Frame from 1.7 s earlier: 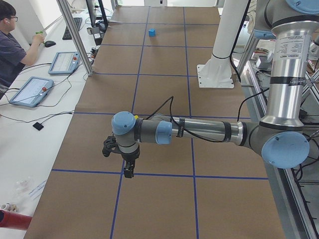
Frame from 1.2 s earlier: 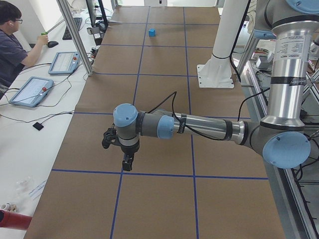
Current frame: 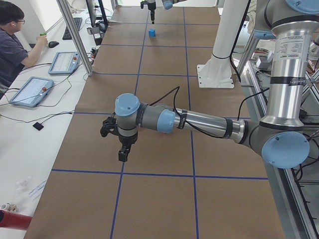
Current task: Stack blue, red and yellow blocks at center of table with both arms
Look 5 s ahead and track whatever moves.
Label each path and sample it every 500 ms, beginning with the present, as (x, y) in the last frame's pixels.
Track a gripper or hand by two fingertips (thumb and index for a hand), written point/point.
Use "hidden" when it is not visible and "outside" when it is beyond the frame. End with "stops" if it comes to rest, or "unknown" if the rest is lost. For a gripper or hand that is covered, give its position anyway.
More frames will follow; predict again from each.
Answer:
blue block: (152, 33) (152, 33) (152, 33) (151, 33) (150, 31) (149, 29) (146, 29) (143, 36) (145, 51) (146, 65) (147, 71)
person's left hand: (42, 36)/(46, 37) (42, 36)/(47, 37) (42, 35)/(47, 36) (42, 35)/(46, 36) (36, 32)/(38, 31) (30, 29)/(30, 26) (24, 30)/(22, 25) (21, 35)/(16, 30) (20, 35)/(15, 31) stops
robot's right gripper: (154, 27)/(154, 23) (152, 32)/(153, 27) (153, 33)/(154, 29) (153, 34)/(154, 29) (152, 35)/(153, 30) (151, 35)/(152, 31) (146, 27)/(147, 25) (141, 38)/(141, 35) (140, 54)/(140, 51) (145, 70)/(145, 66) (147, 73)/(147, 69)

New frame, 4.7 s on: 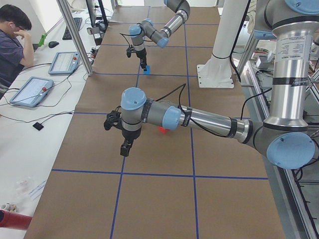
person's left hand: (20, 36)/(14, 33) (19, 36)/(13, 33) (19, 35)/(13, 32) (24, 35)/(21, 30) (27, 35)/(28, 27) (27, 34)/(28, 27) stops
robot's left gripper: (126, 155)/(134, 139) (126, 155)/(134, 139) (126, 154)/(134, 139) (127, 142)/(133, 127) (146, 115)/(147, 103) (153, 112)/(157, 102) (153, 119)/(160, 109) (155, 124)/(162, 115) (156, 128)/(163, 119) (159, 129)/(166, 120) (161, 130)/(168, 121)
robot's right gripper: (146, 72)/(147, 68) (147, 73)/(147, 69) (147, 74)/(148, 67) (141, 63)/(142, 57) (138, 46)/(140, 41) (139, 42)/(140, 37) (140, 43)/(141, 38) stops

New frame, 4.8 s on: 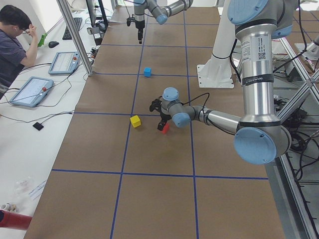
red block: (164, 127) (165, 127) (166, 123) (169, 111) (163, 91) (157, 70) (152, 59) (150, 62) (148, 65) (147, 66) (147, 67)
person's left hand: (27, 32)/(29, 26) (28, 33)/(30, 26) (28, 33)/(30, 26) (29, 32)/(31, 27) (31, 33)/(31, 28) (32, 34)/(31, 30) (28, 36)/(26, 32) (19, 38)/(17, 33) (19, 35)/(17, 30) (21, 36)/(20, 31) (25, 42)/(25, 38)
robot's left gripper: (161, 130)/(167, 120) (162, 131)/(168, 122) (163, 129)/(167, 123) (167, 114)/(170, 107) (160, 78)/(161, 73) (155, 59)/(156, 55) (153, 62)/(154, 58) (150, 66)/(151, 62) (148, 68)/(149, 64) stops
robot's right gripper: (141, 45)/(142, 40) (141, 45)/(142, 40) (141, 44)/(142, 39) (141, 40)/(142, 35) (140, 37)/(141, 33) (139, 32)/(140, 27) (140, 29)/(140, 24) stops

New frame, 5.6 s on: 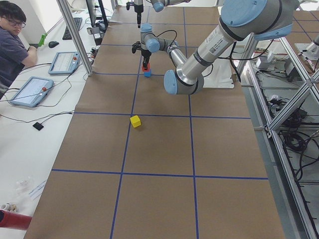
robot's left gripper: (146, 70)/(147, 66) (146, 69)/(147, 65) (146, 69)/(147, 65) (146, 69)/(147, 65) (146, 69)/(147, 65) (146, 70)/(148, 64) (143, 66)/(146, 58) (139, 66)/(143, 58) (138, 96)/(141, 87) (137, 115)/(137, 104) (134, 122)/(133, 112)

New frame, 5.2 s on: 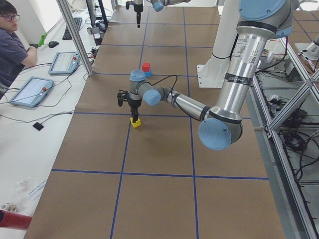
yellow block: (136, 121) (136, 121) (136, 121) (136, 121) (135, 119) (135, 116) (138, 95) (142, 73) (145, 57) (145, 58) (145, 60)
person's left hand: (29, 49)/(31, 47) (29, 49)/(31, 47) (29, 49)/(31, 47) (29, 49)/(31, 47) (29, 49)/(31, 47) (29, 49)/(31, 47) (27, 47)/(28, 44) (24, 44)/(24, 41) (22, 40)/(21, 37) (22, 30)/(21, 26) (21, 20)/(21, 15)
robot's left gripper: (134, 122)/(132, 112) (136, 124)/(134, 114) (136, 126)/(134, 116) (136, 128)/(134, 118) (135, 125)/(134, 119) (134, 117)/(134, 111) (137, 91)/(137, 86) (144, 64)/(144, 59) (145, 58)/(145, 54) (144, 61)/(145, 57) (144, 63)/(145, 59)

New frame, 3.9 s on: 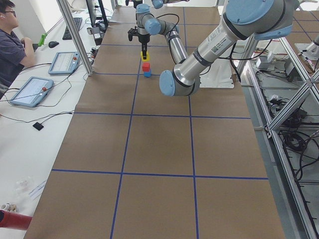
person's left hand: (22, 42)/(21, 39) (22, 33)/(21, 29) (21, 23)/(21, 18) (21, 19)/(22, 13) stops
robot's left gripper: (145, 58)/(146, 54) (144, 61)/(145, 57) (144, 62)/(145, 58) (145, 63)/(146, 59) (145, 64)/(146, 60) (145, 64)/(146, 60) (145, 64)/(146, 60) (145, 64)/(146, 60) (145, 64)/(146, 60) (144, 63)/(146, 56) (141, 60)/(144, 52)

